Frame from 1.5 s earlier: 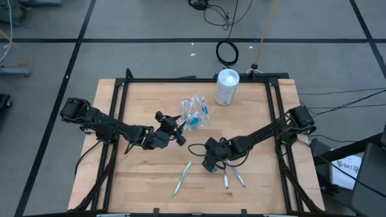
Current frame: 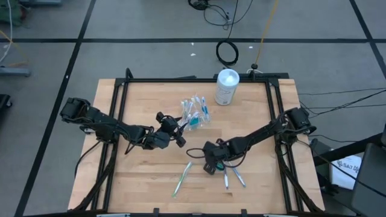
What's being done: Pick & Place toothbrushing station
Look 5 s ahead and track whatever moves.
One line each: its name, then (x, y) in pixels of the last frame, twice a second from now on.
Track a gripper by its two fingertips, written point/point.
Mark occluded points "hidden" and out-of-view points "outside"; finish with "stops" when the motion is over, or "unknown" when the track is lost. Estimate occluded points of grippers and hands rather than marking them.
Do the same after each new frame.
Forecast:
teal toothpaste tube with white cap: (220, 165) (209, 149) (198, 133) (195, 122) (195, 119) (193, 118) (192, 119) (194, 120) stops
robot's left gripper: (182, 118)/(187, 123) (182, 118)/(187, 123) (182, 117)/(187, 123) (182, 117)/(187, 122) (176, 110)/(181, 115) (175, 110)/(181, 115) (175, 110)/(181, 115) (175, 110)/(181, 115) (175, 110)/(181, 115) (179, 116)/(184, 122) (181, 118)/(185, 124)
robot's right gripper: (206, 161)/(208, 158) (201, 155)/(202, 152) (192, 132)/(194, 128) (190, 121)/(192, 117) (195, 115)/(197, 112) (190, 113)/(192, 110) (190, 113)/(192, 110) (191, 115)/(193, 111) (190, 120)/(193, 114) (197, 126)/(200, 119) (207, 150)/(208, 143)

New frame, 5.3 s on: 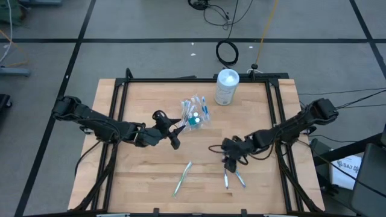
blue and white toothbrush: (235, 170) (236, 169) (237, 169) (237, 167) (236, 160) (225, 141) (213, 123) (208, 112) (204, 108) stops
robot's left gripper: (181, 119)/(186, 125) (181, 119)/(186, 125) (181, 119)/(186, 125) (181, 119)/(186, 125) (173, 112)/(177, 119) (161, 120)/(165, 126) (162, 125)/(165, 132) (167, 131)/(169, 138) (168, 129)/(170, 137) stops
robot's right gripper: (221, 161)/(223, 155) (230, 166)/(233, 160) (230, 164)/(232, 159) (230, 162)/(230, 161) (228, 156)/(228, 156) (223, 139)/(223, 139) (213, 120)/(213, 120) (208, 108)/(208, 108) (202, 104)/(202, 104) (202, 105)/(202, 105) (202, 109)/(202, 109)

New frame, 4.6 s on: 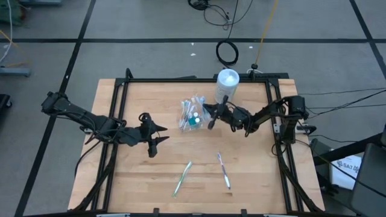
green and white toothbrush: (182, 179) (182, 179) (182, 179) (182, 179) (182, 179) (181, 178) (180, 176) (178, 174) (177, 163) (179, 137) (180, 112)
robot's left gripper: (168, 129)/(170, 137) (168, 128)/(170, 135) (168, 129)/(170, 136) (173, 133)/(176, 140) (180, 149)/(183, 154) (185, 162)/(187, 167) (185, 166)/(188, 170) (185, 168)/(185, 168) (187, 161)/(187, 161) (184, 125)/(184, 125) (180, 99)/(180, 99)
robot's right gripper: (203, 105)/(203, 105) (202, 109)/(202, 109) (201, 109)/(204, 105) (207, 105)/(210, 99) (211, 103)/(215, 97) stops

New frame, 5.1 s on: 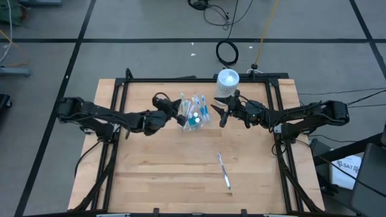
green and white toothbrush: (180, 107) (182, 109) (183, 112) (184, 114) stops
robot's left gripper: (181, 99)/(181, 99) (186, 110)/(186, 110) (186, 113)/(186, 113) (186, 115)/(187, 116) (185, 115)/(189, 118) (183, 116)/(188, 121) (174, 112)/(179, 117) (174, 120)/(176, 127) (174, 116)/(177, 122) stops
robot's right gripper: (211, 104)/(215, 98) (211, 104)/(215, 98) (211, 104)/(215, 98) (211, 105)/(215, 99) (211, 105)/(215, 100) (212, 107)/(215, 101) (210, 115)/(212, 110) (209, 127)/(210, 121) (206, 145)/(208, 139) (223, 161)/(226, 156) (220, 164)/(223, 160)

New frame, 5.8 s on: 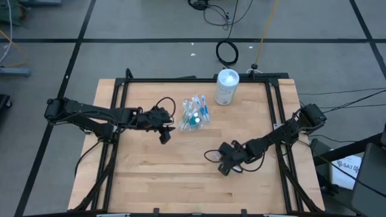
purple and white toothbrush: (226, 162) (215, 139) (204, 119) (198, 107) (197, 107) (199, 108) stops
robot's left gripper: (173, 121)/(176, 127) (172, 122)/(174, 128) (171, 122)/(174, 128) (172, 122)/(174, 128) (172, 122)/(174, 128) (172, 122)/(174, 128) (171, 122)/(174, 128) (172, 121)/(174, 128) (172, 119)/(174, 125) (159, 111)/(163, 117) (150, 110)/(152, 118)
robot's right gripper: (220, 159)/(220, 158) (212, 137)/(212, 137) (203, 115)/(203, 115) (198, 103)/(198, 103) (196, 103)/(196, 103) (200, 108)/(200, 108) (202, 110)/(202, 110) (201, 112)/(202, 111) (201, 116)/(205, 112) (215, 119)/(217, 115) (230, 129)/(230, 124)

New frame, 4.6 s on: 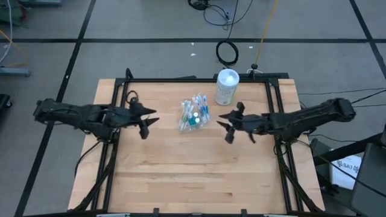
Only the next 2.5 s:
robot's left gripper: (158, 111)/(161, 118) (149, 110)/(151, 118) (149, 118)/(150, 126) (148, 124)/(148, 133) stops
robot's right gripper: (217, 120)/(219, 116) (233, 132)/(233, 127) (244, 138)/(242, 133) (247, 143)/(245, 138) (250, 148)/(247, 143) (248, 149)/(246, 144)

